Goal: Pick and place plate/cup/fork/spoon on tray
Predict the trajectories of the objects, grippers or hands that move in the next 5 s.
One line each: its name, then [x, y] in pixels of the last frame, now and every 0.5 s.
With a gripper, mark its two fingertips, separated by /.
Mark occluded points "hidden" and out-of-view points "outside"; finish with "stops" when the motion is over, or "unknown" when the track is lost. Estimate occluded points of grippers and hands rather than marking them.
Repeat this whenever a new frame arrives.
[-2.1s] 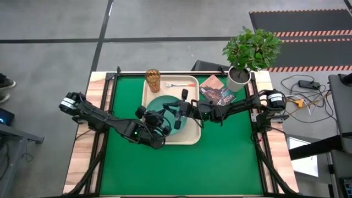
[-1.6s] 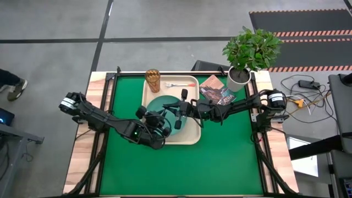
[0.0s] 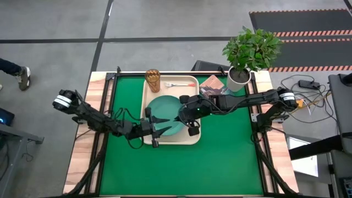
metal spoon with dark handle: [178, 119] [177, 118] [177, 118] [178, 116] [176, 111] [174, 107] [173, 105] [174, 104] [173, 98] [172, 89] [176, 87]
robot's left gripper: [170, 120]/[171, 126] [175, 117]/[177, 126] [177, 118]/[177, 120] [175, 115]/[175, 115] [166, 104]/[166, 104] [164, 100]/[164, 100] [164, 100]/[164, 100] [162, 100]/[165, 102] [154, 102]/[159, 106] [147, 97]/[152, 102] [141, 95]/[146, 100]
robot's right gripper: [174, 120]/[174, 120] [174, 120]/[174, 120] [174, 120]/[174, 120] [174, 117]/[173, 111] [178, 111]/[178, 104] [174, 109]/[174, 105] [174, 106]/[174, 106] [176, 107]/[176, 106] [182, 98]/[182, 98] [178, 91]/[178, 91] [180, 89]/[180, 89]

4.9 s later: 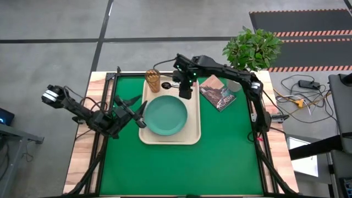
metal spoon with dark handle: [174, 86] [181, 88] [181, 90] stops
robot's left gripper: [142, 95]/[147, 100] [141, 95]/[146, 100] [141, 95]/[146, 100] [141, 95]/[146, 100] [141, 95]/[146, 100] [143, 98]/[147, 103] [146, 114]/[150, 120] [148, 150]/[148, 151] [139, 130]/[139, 130] [136, 124]/[136, 124] [137, 124]/[137, 124]
robot's right gripper: [179, 90]/[179, 90] [184, 89]/[184, 89] [184, 91]/[184, 91] [182, 92]/[182, 92] [182, 92]/[182, 90] [178, 98]/[178, 96] [179, 116]/[178, 114] [196, 118]/[196, 116] [211, 117]/[210, 115] [223, 115]/[223, 113] [228, 116]/[228, 113]

